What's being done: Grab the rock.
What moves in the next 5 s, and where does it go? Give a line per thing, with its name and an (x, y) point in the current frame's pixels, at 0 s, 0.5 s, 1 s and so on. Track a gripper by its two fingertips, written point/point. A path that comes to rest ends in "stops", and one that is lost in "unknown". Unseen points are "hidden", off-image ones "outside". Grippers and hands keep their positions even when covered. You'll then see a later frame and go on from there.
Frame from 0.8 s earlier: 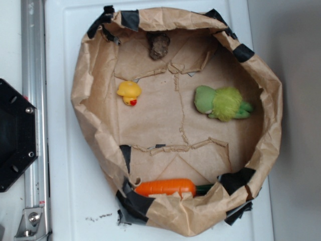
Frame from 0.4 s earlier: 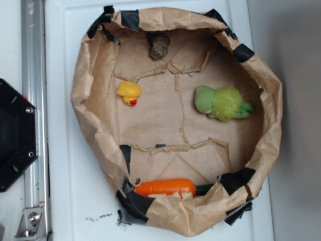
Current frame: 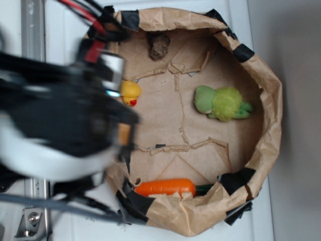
yellow rubber duck: (129, 92) hidden hidden (129, 92) (129, 92) (129, 92) (129, 92) (122, 100) (118, 100) stops
black robot gripper: (123, 137)/(110, 88) (170, 122)/(159, 72) (195, 108)/(184, 59) (186, 94)/(172, 50) (171, 78)/(153, 40) (174, 75)/(155, 35) (179, 78)/(156, 38) (170, 72)/(149, 39) (171, 64)/(149, 39) (173, 62)/(149, 40) (172, 56)/(148, 37)

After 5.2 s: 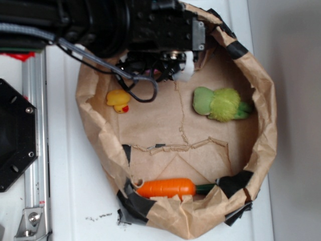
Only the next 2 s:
black robot gripper: (172, 53)/(148, 36) (164, 51)/(146, 38) (160, 51)/(144, 39) (168, 56)/(151, 44) (206, 85)/(186, 70)

